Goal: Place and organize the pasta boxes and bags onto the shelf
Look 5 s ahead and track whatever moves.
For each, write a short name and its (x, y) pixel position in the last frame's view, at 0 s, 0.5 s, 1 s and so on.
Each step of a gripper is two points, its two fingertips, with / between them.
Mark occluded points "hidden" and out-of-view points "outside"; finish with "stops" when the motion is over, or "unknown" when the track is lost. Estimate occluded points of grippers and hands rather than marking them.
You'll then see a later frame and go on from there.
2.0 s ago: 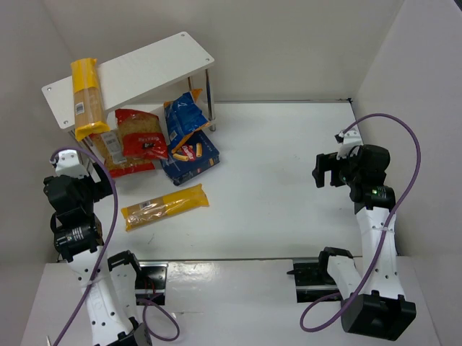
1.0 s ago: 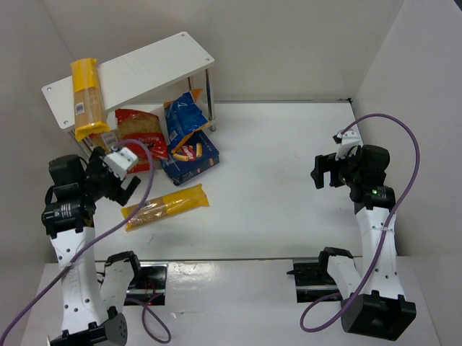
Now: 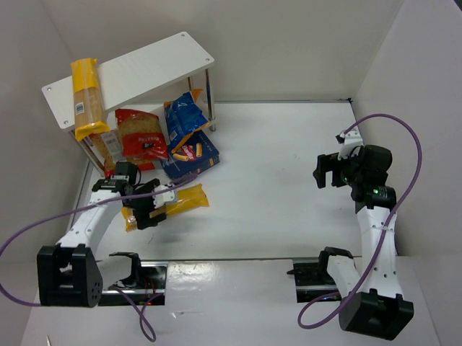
yellow spaghetti bag: (165, 207) (165, 205) (165, 205) (165, 205) (165, 205) (171, 198) (181, 200) (186, 200) (200, 203) (205, 199) (208, 197)
robot's left gripper: (153, 201)/(157, 224) (154, 201)/(160, 221) (145, 195)/(152, 218) (146, 199)/(153, 219) (147, 200)/(154, 219) (158, 201)/(160, 207) (168, 201)/(171, 207) (172, 199)/(175, 205) (189, 199)/(190, 206) (194, 195)/(196, 201) (197, 193)/(199, 200)
robot's right gripper: (314, 173)/(339, 167) (315, 173)/(340, 167) (315, 173)/(339, 166) (315, 173)/(339, 167) (315, 173)/(339, 167) (314, 173)/(339, 166) (293, 182)/(312, 167) (257, 207)/(261, 184) (242, 200)/(243, 178) (238, 198)/(237, 177) (231, 197)/(230, 177)

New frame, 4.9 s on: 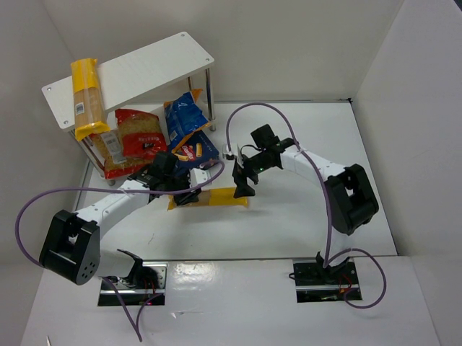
yellow spaghetti bag: (208, 197) (209, 196) (210, 196) (205, 198) (209, 193) (208, 178) (203, 135) (197, 98) (189, 83) (181, 80) (171, 71)
robot's left gripper: (197, 193)/(199, 200) (200, 190)/(201, 197) (201, 189)/(203, 196) (204, 187)/(204, 187) (183, 151)/(197, 174) (134, 162)/(159, 177) (133, 167)/(158, 179) (131, 167)/(156, 179) (130, 168)/(155, 180) (129, 169)/(153, 181) (127, 171)/(151, 183)
robot's right gripper: (234, 197)/(232, 177) (227, 197)/(225, 179) (222, 204)/(220, 187) (216, 207)/(215, 201) (220, 201)/(220, 196) (221, 187)/(221, 180) (216, 150)/(219, 142) (205, 109)/(210, 101) (198, 98)/(203, 91) (190, 99)/(195, 91) (182, 90)/(188, 82)

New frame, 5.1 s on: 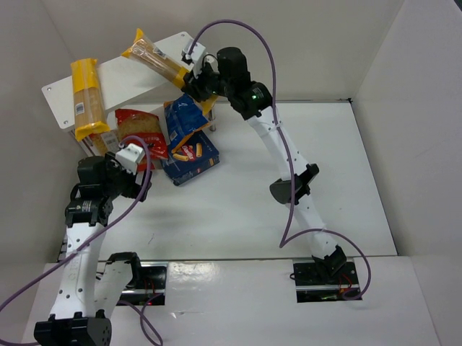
yellow spaghetti bag: (170, 70) (167, 66) (165, 63) (164, 63) (163, 61) (159, 58) (157, 58) (162, 69) (165, 73) stops
robot's right gripper: (180, 89)/(186, 81) (177, 85)/(182, 77) (176, 81)/(182, 72) (175, 76)/(178, 72) (172, 75)/(178, 67) (168, 69)/(174, 61) (163, 70)/(170, 59) (157, 61)/(169, 45) (167, 66)/(179, 48) (218, 32)/(218, 32) (199, 94)/(199, 94)

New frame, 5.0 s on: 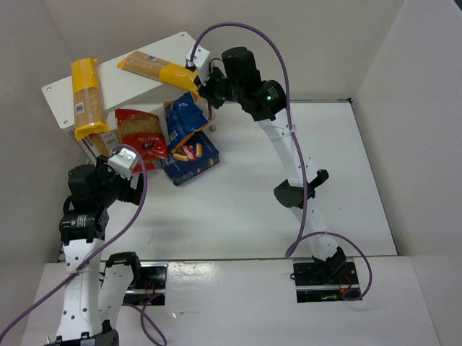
yellow spaghetti bag: (165, 73) (165, 73) (165, 73) (165, 73) (164, 73) (159, 73) (154, 71) (150, 70) stops
robot's right gripper: (200, 94)/(200, 94) (213, 93)/(213, 93) (216, 95)/(216, 95) (213, 98)/(213, 98) (207, 96)/(207, 96) (193, 98)/(193, 98) (182, 99)/(182, 99) (177, 95)/(177, 95) (173, 98)/(173, 98) (182, 109)/(182, 109) (225, 158)/(226, 156)

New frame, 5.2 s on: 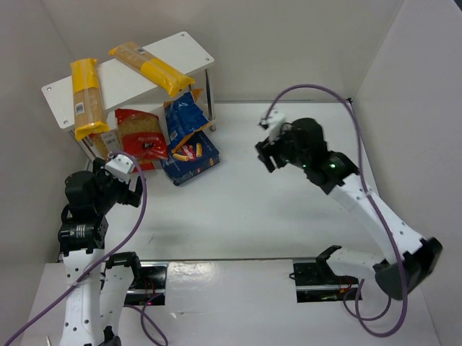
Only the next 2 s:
robot's left gripper: (118, 171)/(144, 183) (114, 171)/(141, 181) (114, 171)/(142, 180) (95, 177)/(124, 176) (94, 175)/(124, 175)
robot's right gripper: (257, 158)/(272, 144) (288, 164)/(310, 158) (308, 165)/(334, 158) (313, 170)/(338, 166) (313, 170)/(339, 167)

